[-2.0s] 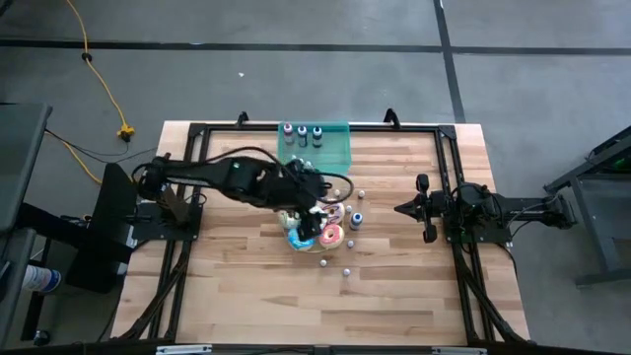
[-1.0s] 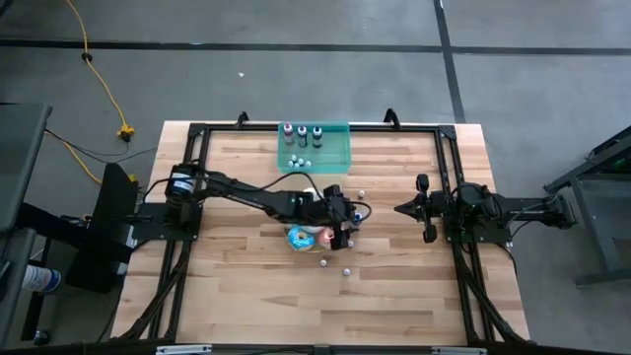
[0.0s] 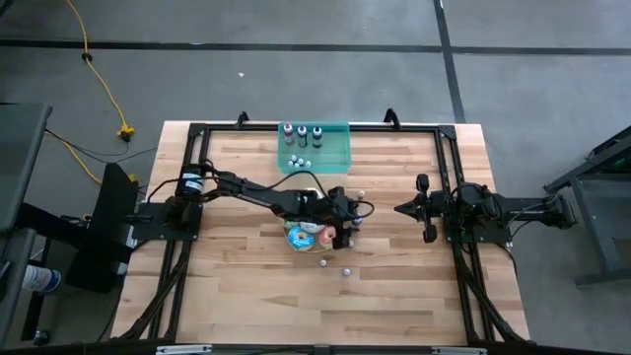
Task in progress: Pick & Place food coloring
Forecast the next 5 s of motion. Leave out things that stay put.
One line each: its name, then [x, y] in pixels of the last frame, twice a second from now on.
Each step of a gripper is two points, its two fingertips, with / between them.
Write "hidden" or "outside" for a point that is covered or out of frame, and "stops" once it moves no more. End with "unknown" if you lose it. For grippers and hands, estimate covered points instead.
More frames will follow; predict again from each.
blue food coloring bottle: [356, 221] [356, 221] [356, 221] [359, 221] [369, 219] [344, 187] [317, 156] hidden hidden hidden hidden
robot's left gripper: [357, 211]/[359, 228] [359, 210]/[361, 227] [358, 212]/[360, 223] [361, 214]/[362, 221] [375, 213]/[376, 219] [352, 191]/[355, 197] [314, 147]/[320, 149] [316, 132]/[322, 134] [331, 126]/[337, 128] [330, 131]/[336, 133] [330, 131]/[335, 132]

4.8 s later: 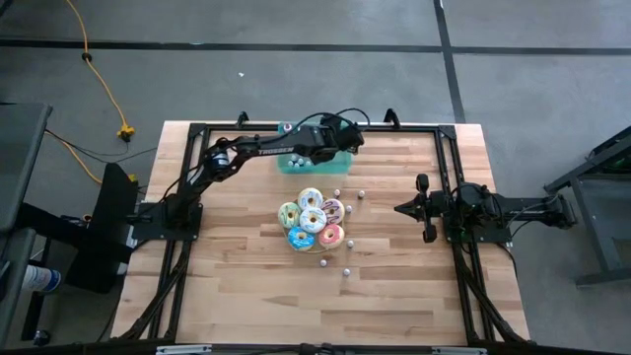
robot's left gripper: [330, 129]/[336, 130] [332, 131]/[337, 132] [329, 128]/[335, 129] [329, 129]/[340, 131] [330, 127]/[343, 130] [333, 118]/[346, 123] [330, 107]/[343, 116] [336, 123]/[340, 138] [338, 157]/[340, 171] [338, 175]/[335, 189] [338, 183]/[334, 195]

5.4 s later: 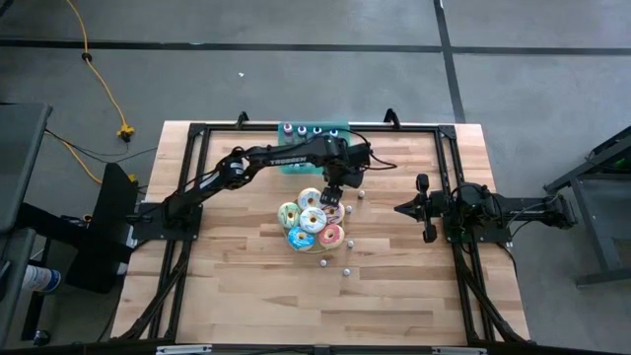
robot's left gripper: [341, 182]/[337, 194] [338, 184]/[335, 196] [341, 185]/[337, 197] [340, 186]/[337, 195] [339, 189]/[337, 195] [339, 188]/[337, 194] [338, 190]/[337, 191] [336, 184]/[336, 186] [327, 173]/[327, 174] [322, 164]/[323, 165] [316, 148]/[318, 149]

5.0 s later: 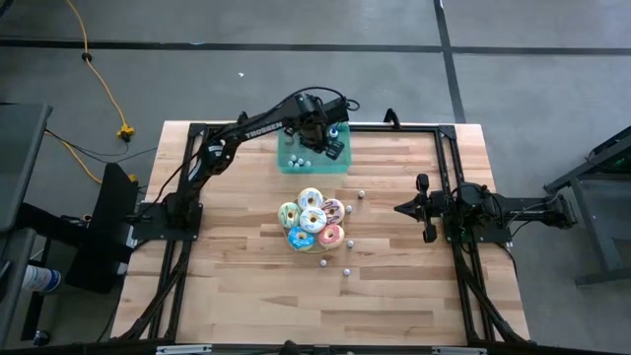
robot's left gripper: [316, 148]/[318, 149] [312, 150]/[314, 150] [311, 153]/[313, 154] [311, 154]/[313, 154] [311, 155]/[313, 155] [310, 155]/[314, 156] [310, 153]/[315, 155] [315, 147]/[326, 156] [326, 152]/[335, 164] [333, 173]/[340, 186] [341, 189]/[345, 204]

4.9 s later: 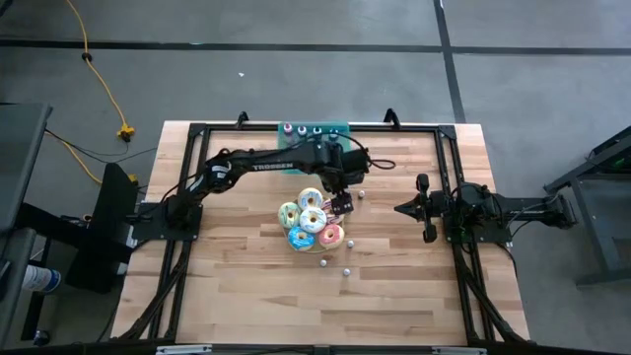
robot's left gripper: [340, 187]/[344, 202] [346, 193]/[349, 208] [348, 194]/[351, 209] [347, 194]/[350, 209] [346, 200]/[348, 215] [348, 201]/[350, 212] [350, 205]/[350, 205] [349, 205]/[350, 206] stops

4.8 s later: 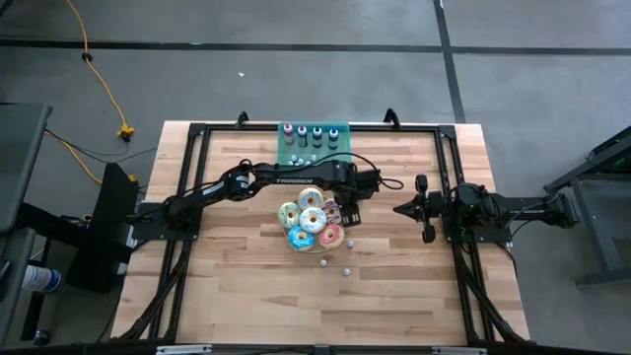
robot's left gripper: [349, 201]/[351, 210] [348, 203]/[350, 212] [350, 206]/[350, 207] [351, 203]/[351, 205] [353, 196]/[353, 197] [340, 175]/[341, 176] [330, 153]/[330, 154] [326, 153]/[327, 154] [322, 156]/[323, 157] [320, 157]/[321, 158] [317, 160]/[320, 162]

